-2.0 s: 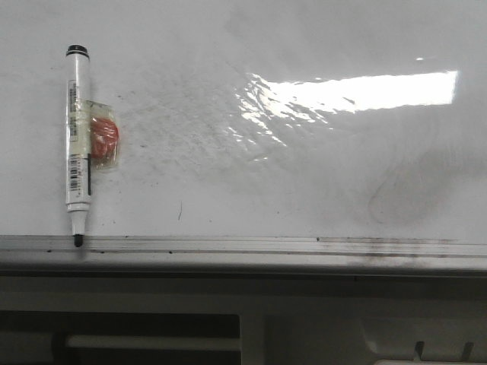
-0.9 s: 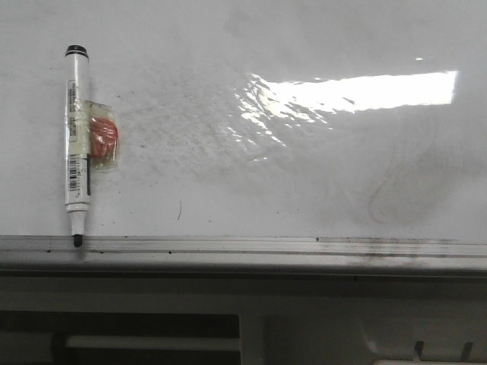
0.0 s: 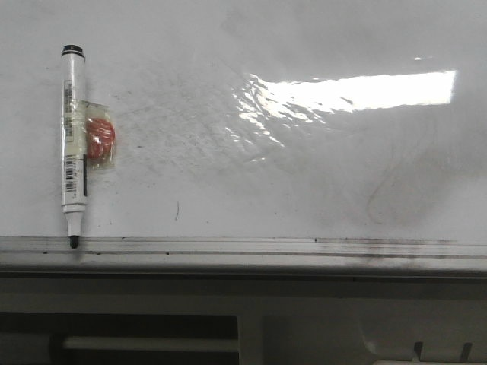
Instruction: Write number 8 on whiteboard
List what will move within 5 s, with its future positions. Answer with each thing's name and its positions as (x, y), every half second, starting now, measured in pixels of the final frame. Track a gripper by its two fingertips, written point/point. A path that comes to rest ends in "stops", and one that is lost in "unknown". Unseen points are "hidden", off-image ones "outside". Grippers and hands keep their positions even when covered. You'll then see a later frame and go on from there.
white marker with taped red magnet: (79, 144) (79, 144) (79, 144) (101, 129) (174, 51) (204, 19) (204, 17) hidden hidden (347, 6) (422, 13)
black gripper: outside outside (94, 176)/(50, 196) (122, 173)/(108, 175) (197, 108)/(180, 115) (228, 82)/(210, 91) (228, 81)/(209, 90) outside outside outside outside

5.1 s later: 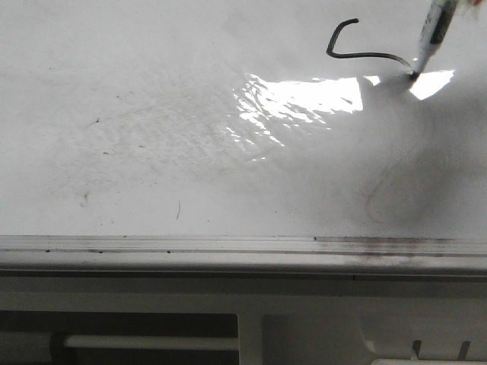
white marker with taped red magnet: (441, 15) (389, 8) (364, 3) hidden (240, 15) (221, 10) (184, 20) (166, 49) (201, 75) (209, 91) (209, 91)
black gripper: outside outside outside outside (236, 65)/(228, 95) (253, 75)/(233, 93) (229, 92)/(205, 102) (196, 113)/(177, 120) (230, 114)/(206, 123) (223, 84)/(180, 106) (194, 46)/(129, 81)

